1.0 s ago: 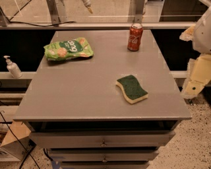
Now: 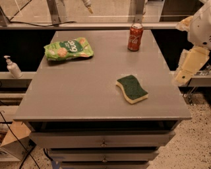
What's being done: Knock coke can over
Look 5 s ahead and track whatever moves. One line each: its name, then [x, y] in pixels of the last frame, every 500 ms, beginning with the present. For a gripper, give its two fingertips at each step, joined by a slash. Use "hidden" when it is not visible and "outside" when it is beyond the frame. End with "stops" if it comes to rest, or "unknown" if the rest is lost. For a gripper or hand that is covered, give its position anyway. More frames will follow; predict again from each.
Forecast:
red coke can: [135, 37] [135, 37] [135, 37] [135, 37] [135, 37] [135, 37] [135, 37] [135, 37] [135, 37] [133, 37] [128, 38]
robot gripper: [176, 83]/[178, 27] [174, 82]/[178, 26] [165, 72]/[176, 22] [155, 61]/[171, 16] [146, 51]/[164, 13] [145, 51]/[165, 15] [142, 50]/[162, 18] [138, 48]/[157, 22] [134, 48]/[149, 28] [128, 45]/[138, 30] [120, 41]/[126, 32]

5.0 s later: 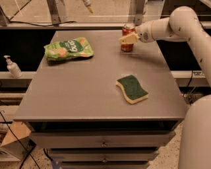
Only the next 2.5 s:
red coke can: [128, 38] [128, 37] [132, 38] [137, 42] [138, 46] [138, 49]
robot gripper: [120, 41]/[126, 32] [121, 41]/[126, 32] [125, 43]/[128, 35] [132, 49]/[133, 41] [134, 54]/[135, 45] [134, 57]/[135, 48]

